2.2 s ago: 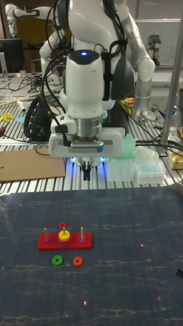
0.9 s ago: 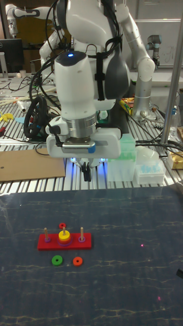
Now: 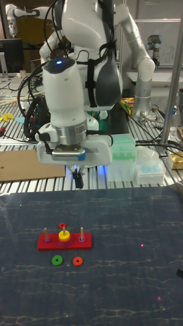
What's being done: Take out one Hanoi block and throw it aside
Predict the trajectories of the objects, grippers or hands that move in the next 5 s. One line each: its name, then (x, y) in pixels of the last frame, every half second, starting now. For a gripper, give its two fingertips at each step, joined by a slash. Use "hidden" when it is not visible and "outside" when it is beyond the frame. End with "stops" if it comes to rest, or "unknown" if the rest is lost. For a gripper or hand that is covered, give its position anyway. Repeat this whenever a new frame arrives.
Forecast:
robot gripper: (78, 188)/(81, 188) (74, 190)/(77, 190) (70, 193)/(73, 193) (70, 193)/(73, 193) (69, 192)/(73, 193) (69, 192)/(72, 193) (67, 193)/(70, 194) (63, 199)/(66, 200) (62, 204)/(65, 205) (62, 209)/(65, 210) (61, 214)/(65, 215)

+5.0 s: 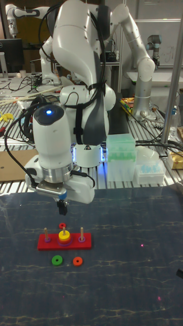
robot gripper: (61, 214)/(65, 215) (62, 218)/(65, 219) (62, 222)/(65, 223) (62, 225)/(66, 226) (61, 227)/(65, 228) (58, 226)/(68, 229) (54, 225)/(72, 230) (50, 224)/(76, 231) (51, 225)/(76, 233) (52, 226)/(76, 235) (52, 227)/(76, 237)

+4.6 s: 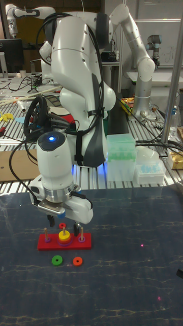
yellow Hanoi disc: (64, 236) (64, 236) (64, 236) (64, 236) (64, 236) (64, 236) (64, 236) (64, 236) (63, 235) (63, 235) (63, 232)
robot gripper: (52, 226)/(76, 235) (52, 227)/(76, 237) (53, 228)/(76, 238) (53, 229)/(76, 240) (53, 230)/(76, 240) (53, 231)/(76, 241) (53, 231)/(76, 241) (56, 232)/(73, 239) (59, 233)/(69, 238) (59, 233)/(69, 238) (58, 229)/(69, 234)

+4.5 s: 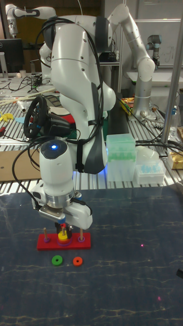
yellow Hanoi disc: (63, 235) (63, 232) (62, 228) (61, 224) (64, 223) (68, 223) (72, 225) (75, 225) (78, 226) (80, 227) (80, 228)
robot gripper: (59, 233)/(69, 238) (58, 229)/(69, 234) (58, 226)/(68, 231) (57, 222)/(67, 227) (60, 221)/(70, 226) (63, 221)/(74, 226) (68, 223)/(78, 228) (71, 223)/(81, 228) (74, 224)/(85, 229) (76, 225)/(86, 230) (76, 226)/(86, 231)

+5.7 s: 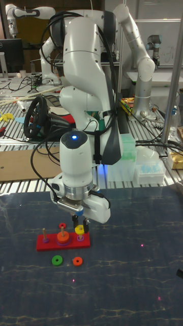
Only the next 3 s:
yellow Hanoi disc: (80, 230) (80, 235) (80, 237) stops
robot gripper: (76, 228)/(86, 233) (75, 227)/(88, 233) (72, 226)/(90, 234) (69, 224)/(93, 235) (68, 219)/(91, 229) (62, 211)/(88, 219) (59, 206)/(86, 213)

